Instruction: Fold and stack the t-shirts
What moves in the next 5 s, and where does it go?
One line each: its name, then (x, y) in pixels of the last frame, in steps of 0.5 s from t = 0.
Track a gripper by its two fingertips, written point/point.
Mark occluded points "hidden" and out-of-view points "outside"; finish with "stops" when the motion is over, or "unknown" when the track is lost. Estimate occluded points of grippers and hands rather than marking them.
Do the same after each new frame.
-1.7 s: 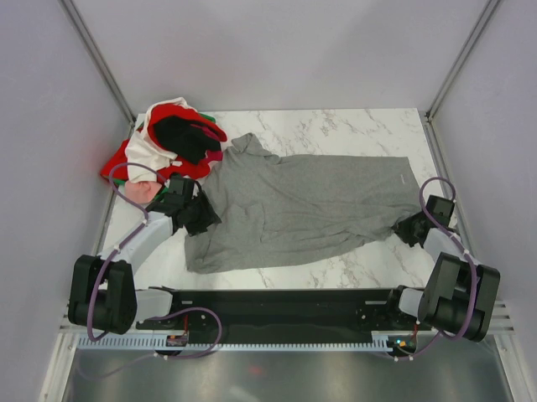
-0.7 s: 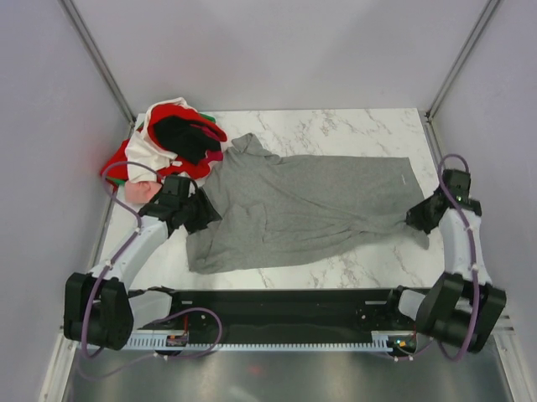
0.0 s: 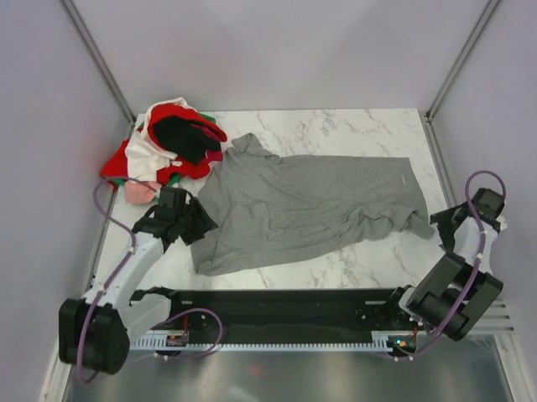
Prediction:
grey t-shirt: (294, 206) (294, 206) (294, 206) (294, 206) (294, 205) (294, 204) (294, 203) (299, 195) (302, 194) (301, 212) (300, 212)
robot's left gripper: (203, 234)/(216, 225) (201, 253)/(213, 243) (203, 252)/(214, 242) (203, 251)/(214, 241) (203, 249)/(213, 240) (200, 245)/(211, 235) (201, 259)/(213, 247) (220, 240)/(220, 240) (189, 223)/(189, 223) (183, 245)/(198, 227) (200, 168)/(219, 160)
robot's right gripper: (432, 224)/(440, 243) (414, 220)/(419, 236) (402, 215)/(408, 229) (399, 215)/(399, 216) (413, 184)/(413, 184) (430, 185)/(440, 207) (412, 212)/(420, 229) (411, 208)/(411, 208) (438, 217)/(438, 217) (436, 226)/(441, 252) (415, 150)/(432, 171)

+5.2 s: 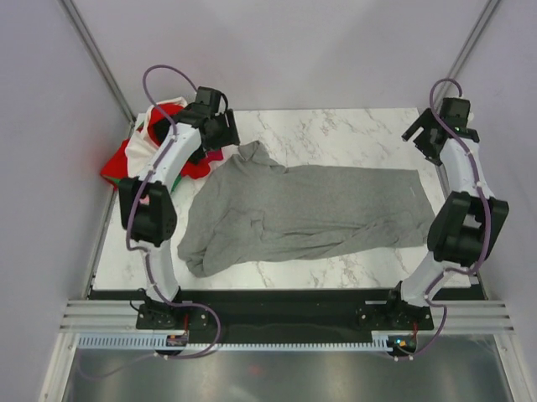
grey t-shirt: (300, 212) (300, 212) (300, 212) (298, 211) (300, 222) (300, 229) (302, 226) (305, 217) (305, 215) stops
robot's left gripper: (220, 149)/(238, 144) (236, 155)/(251, 152) (241, 155)/(248, 154) (240, 150)/(240, 150) (211, 177)/(211, 177) (196, 245)/(213, 236) (213, 247)/(226, 242) (279, 152)/(294, 145) (255, 98)/(275, 86) (208, 178)/(230, 168) (204, 214)/(226, 207)
robot's right gripper: (407, 140)/(427, 157) (400, 159)/(420, 172) (407, 167)/(415, 171) (408, 168)/(408, 168) (418, 177)/(418, 177) (413, 171)/(431, 191) (362, 202)/(383, 215) (287, 245)/(310, 254) (260, 196)/(287, 200) (275, 162)/(299, 162) (278, 146)/(299, 149)

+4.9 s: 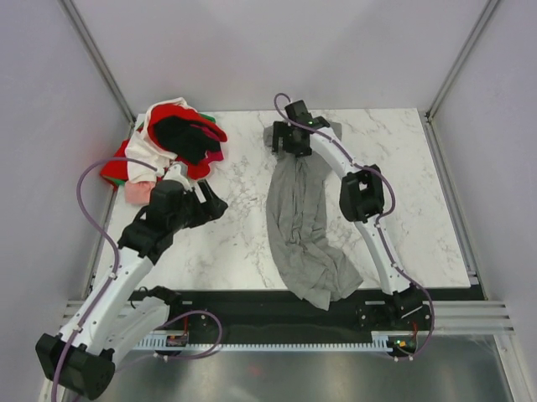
grey t-shirt: (302, 216) (313, 189) (313, 187) (313, 187) (313, 187) (313, 186) (311, 189) (309, 193) (309, 186) (307, 170) (306, 169)
robot's left gripper: (204, 212)/(226, 204) (217, 232)/(239, 225) (247, 253)/(267, 249) (272, 258)/(289, 254) (280, 258)/(294, 253) (297, 252)/(299, 251) (296, 250)/(296, 250) (287, 277)/(287, 277) (290, 246)/(290, 246) (278, 203)/(278, 203) (278, 187)/(279, 187)
robot's right gripper: (276, 154)/(298, 156) (289, 115)/(304, 124) (331, 98)/(353, 106) (350, 232)/(365, 241) (337, 244)/(350, 252) (336, 257)/(338, 258) (342, 250)/(342, 250) (349, 258)/(349, 258) (353, 234)/(353, 234) (338, 196)/(338, 196) (331, 182)/(333, 183)

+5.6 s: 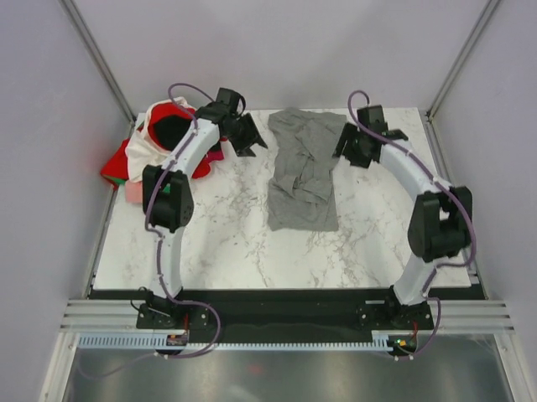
robot's left gripper: (257, 156)/(268, 148) (266, 211)/(278, 207) (270, 219)/(280, 217) (270, 224)/(278, 222) (261, 212)/(279, 208) (246, 228)/(263, 224) (246, 235)/(260, 232) (256, 237)/(269, 233) (272, 237)/(281, 234) (277, 226)/(280, 225) (271, 215)/(271, 215)
robot's right gripper: (333, 157)/(350, 164) (310, 194)/(323, 196) (293, 202)/(304, 203) (286, 165)/(298, 165) (326, 160)/(340, 163) (326, 214)/(338, 217) (327, 222)/(338, 225) (330, 229)/(330, 229) (331, 217)/(331, 217) (335, 218)/(335, 218) (341, 209)/(341, 209)

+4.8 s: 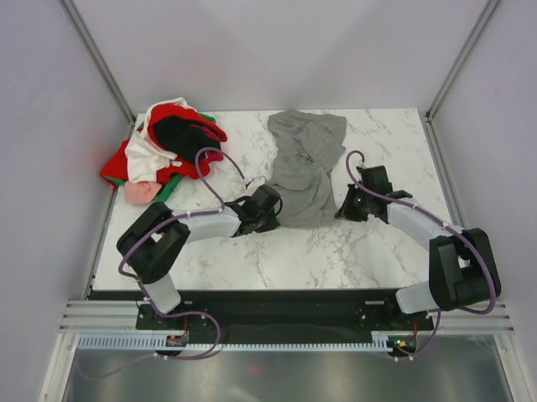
grey t-shirt: (305, 166) (306, 172) (309, 190) (309, 206) (305, 202) (305, 202) (305, 202) (300, 200) stops
robot's left gripper: (275, 223)/(275, 223) (281, 224)/(281, 224) (286, 237)/(286, 237) (277, 202)/(277, 202) (265, 174)/(281, 171) (245, 171)/(267, 166) (250, 206)/(271, 205) (219, 208)/(242, 205) (188, 223)/(211, 219) (181, 229)/(203, 225) (181, 229)/(203, 226)
robot's right gripper: (337, 216)/(337, 216) (344, 212)/(344, 212) (363, 222)/(363, 222) (357, 191)/(357, 191) (333, 162)/(342, 165) (331, 156)/(353, 163) (323, 191)/(345, 197) (316, 189)/(330, 193) (319, 193)/(319, 193) (320, 184)/(337, 189) (318, 177)/(336, 181)

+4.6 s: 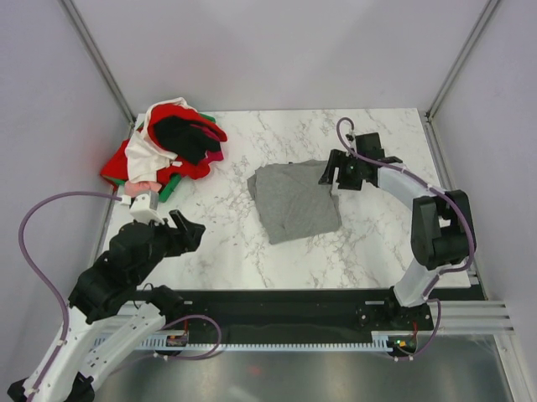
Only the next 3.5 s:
grey t-shirt: (296, 200) (296, 200) (296, 196) (332, 167) (369, 138) (387, 132) stops
robot's right gripper: (320, 182)/(338, 187) (318, 177)/(334, 180) (319, 176)/(319, 176) (368, 140)/(368, 140) (399, 113)/(399, 113) (408, 101)/(432, 105) (368, 84)/(397, 91) (301, 203)/(328, 202)

